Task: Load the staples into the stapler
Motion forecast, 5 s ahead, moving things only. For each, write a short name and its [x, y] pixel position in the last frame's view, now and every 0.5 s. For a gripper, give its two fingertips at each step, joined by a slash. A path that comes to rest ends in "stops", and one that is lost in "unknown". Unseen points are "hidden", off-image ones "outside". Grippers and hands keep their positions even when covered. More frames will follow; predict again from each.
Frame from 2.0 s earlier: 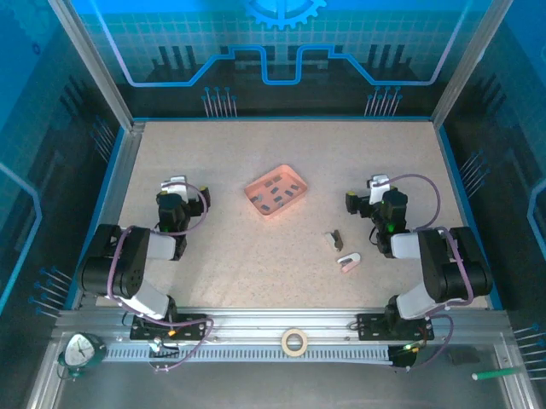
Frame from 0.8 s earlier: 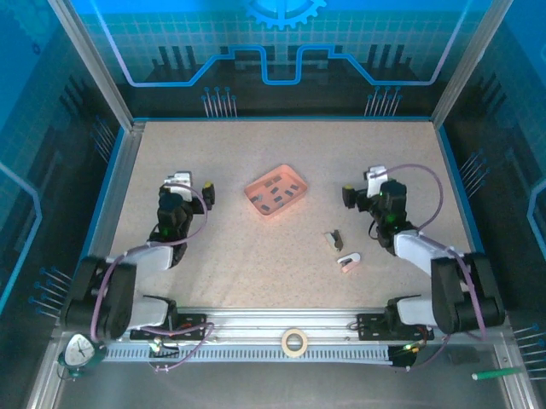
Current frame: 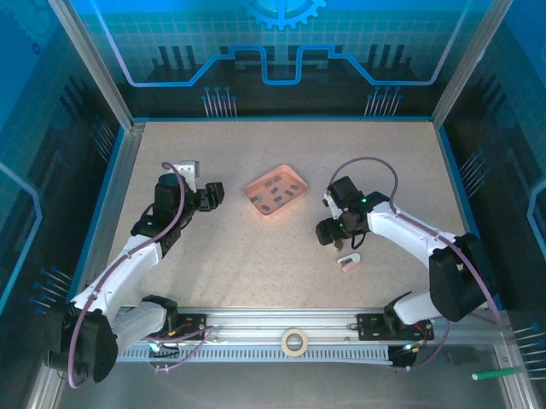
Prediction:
brown and beige mini stapler: [334, 240] [334, 240] [334, 240] [327, 234] [308, 219] [289, 209] hidden [283, 209] [285, 222] [287, 229] [287, 231]
robot's left gripper: [197, 186]/[218, 185] [197, 188]/[219, 187] [198, 188]/[219, 187] [206, 190]/[224, 190] [234, 198]/[250, 199] [268, 201]/[281, 204] [280, 203]/[291, 207] [283, 205]/[287, 208] [285, 219]/[287, 225] [287, 228]/[286, 234] [283, 226]/[284, 241]
robot's right gripper: [324, 236]/[346, 229] [326, 241]/[344, 235] [327, 244]/[342, 240] [330, 237]/[339, 233] [308, 219]/[315, 213] [289, 214]/[295, 205] [284, 212]/[291, 203] [282, 217]/[294, 200] [294, 236]/[301, 217] [287, 238]/[289, 227] [290, 233]/[291, 228]

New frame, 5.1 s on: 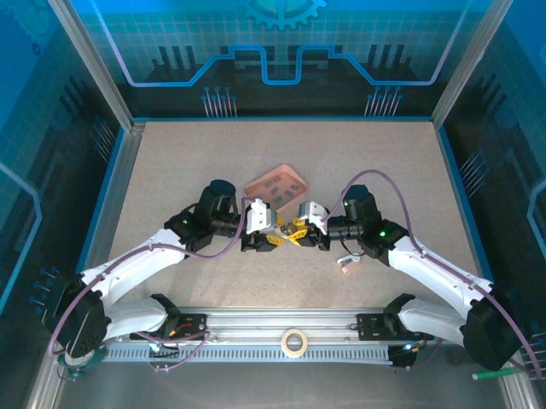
robot's left gripper: [283, 226]/[284, 241] [281, 230]/[281, 235] [278, 229]/[278, 234] [276, 228]/[276, 233] [277, 224]/[277, 229] [277, 223]/[278, 228] [278, 225]/[279, 230] [278, 226]/[278, 231] [279, 226]/[279, 231] [280, 228]/[280, 234] [280, 227]/[281, 235]
robot's right gripper: [290, 234]/[291, 228] [288, 236]/[292, 217] [283, 229]/[290, 214] [291, 225]/[299, 215] [302, 231]/[312, 223] [310, 228]/[320, 217] [301, 224]/[309, 215] [293, 227]/[302, 218] [298, 232]/[305, 216] [286, 240]/[288, 223] [280, 237]/[280, 229]

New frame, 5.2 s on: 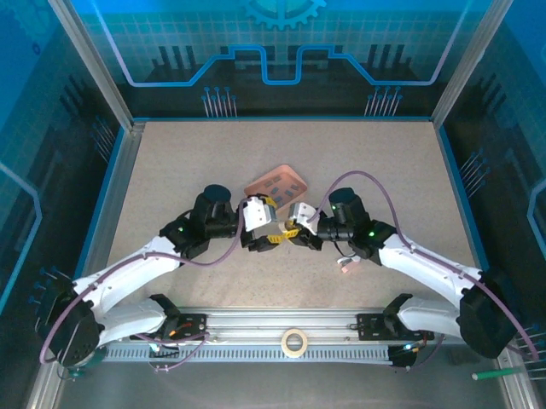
brown and beige mini stapler: [281, 227] [316, 219] [325, 216] [328, 214] [328, 214] [328, 214] [328, 214] [328, 214] [328, 214] [328, 214] hidden
pink and white mini stapler: [349, 262] [349, 262] [349, 262] [349, 262] [349, 262] [349, 262] [346, 261] [343, 260] [339, 258] [335, 257] [334, 256]
robot's left gripper: [276, 208]/[282, 236] [253, 194]/[275, 216] [251, 194]/[274, 214] [252, 195]/[275, 215] [252, 195]/[275, 214] [254, 196]/[276, 216] [254, 196]/[276, 216] [254, 196]/[276, 216] [255, 204]/[277, 220] [259, 214]/[281, 223] [257, 219]/[279, 229]
robot's right gripper: [285, 233]/[287, 226] [313, 211]/[318, 210] [325, 206]/[330, 207] [321, 208]/[331, 209] [335, 207]/[352, 210] [342, 256]/[362, 263] [337, 254]/[355, 260] [341, 260]/[356, 264] [330, 244]/[342, 246] [324, 244]/[341, 243] [319, 253]/[336, 247]

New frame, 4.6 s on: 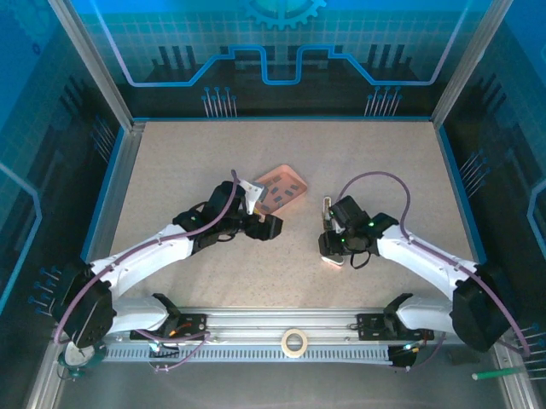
pink and white mini stapler: [334, 256] [334, 256] [332, 255] [325, 248] [302, 237] [292, 233] [304, 247] [341, 281] [349, 288] stops
robot's left gripper: [259, 215]/[280, 224] [256, 220]/[278, 229] [254, 222]/[276, 231] [261, 225]/[279, 236] [282, 226]/[287, 246] [287, 234]/[289, 249] [287, 242]/[288, 247] [284, 232]/[287, 246] [275, 227]/[282, 240] stops
robot's right gripper: [325, 247]/[342, 245] [319, 255]/[336, 250] [326, 260]/[336, 255] [322, 245]/[328, 242] [298, 237]/[301, 231] [290, 234]/[291, 227] [295, 238]/[296, 227] [302, 241]/[306, 233] [340, 265]/[357, 269] [341, 287]/[360, 292] [337, 290]/[351, 293]

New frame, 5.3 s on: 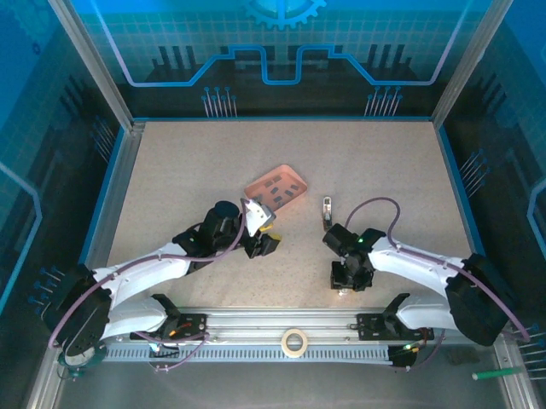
pink and white mini stapler: [344, 285] hidden hidden hidden hidden [288, 236] [290, 239] [290, 239] [289, 233] [286, 229] [286, 229]
robot's left gripper: [272, 226]/[280, 238] [271, 213]/[286, 221] [274, 217]/[289, 221] [279, 218]/[291, 221] [285, 217]/[290, 220] [288, 229]/[290, 235] [289, 237]/[289, 244] [288, 236]/[289, 243] [285, 228]/[286, 235] stops
robot's right gripper: [338, 287]/[349, 287] [310, 240]/[318, 236] [293, 224]/[299, 216] [287, 225]/[293, 216] [286, 227]/[294, 212] [297, 234]/[303, 215] [294, 242]/[295, 234] [304, 239]/[305, 232] [317, 238]/[325, 227] [303, 223]/[317, 213] [287, 228]/[302, 219]

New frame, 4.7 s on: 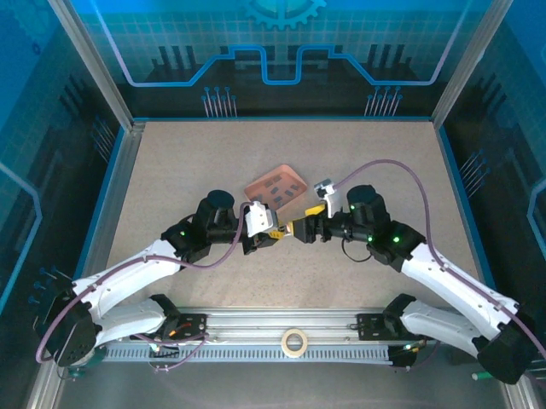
pink and white mini stapler: [285, 229] [287, 229] [291, 225] [295, 219] [296, 219] [299, 220] [302, 220] [317, 217] [343, 213] [346, 213] [347, 214]
robot's left gripper: [281, 226]/[283, 233] [281, 227]/[282, 233] [282, 223]/[284, 230] [280, 219]/[282, 225] [286, 216]/[289, 223] [293, 223]/[295, 230] [294, 224]/[297, 231] [285, 213]/[296, 237] [262, 204]/[280, 226] stops
robot's right gripper: [291, 223]/[306, 213] [291, 227]/[305, 220] [309, 221]/[322, 221] [313, 213]/[327, 215] [301, 205]/[311, 212] [303, 204]/[311, 213] [305, 206]/[309, 210] [320, 204]/[325, 207] [341, 204]/[347, 205] [339, 204]/[345, 204] [343, 207]/[351, 207]

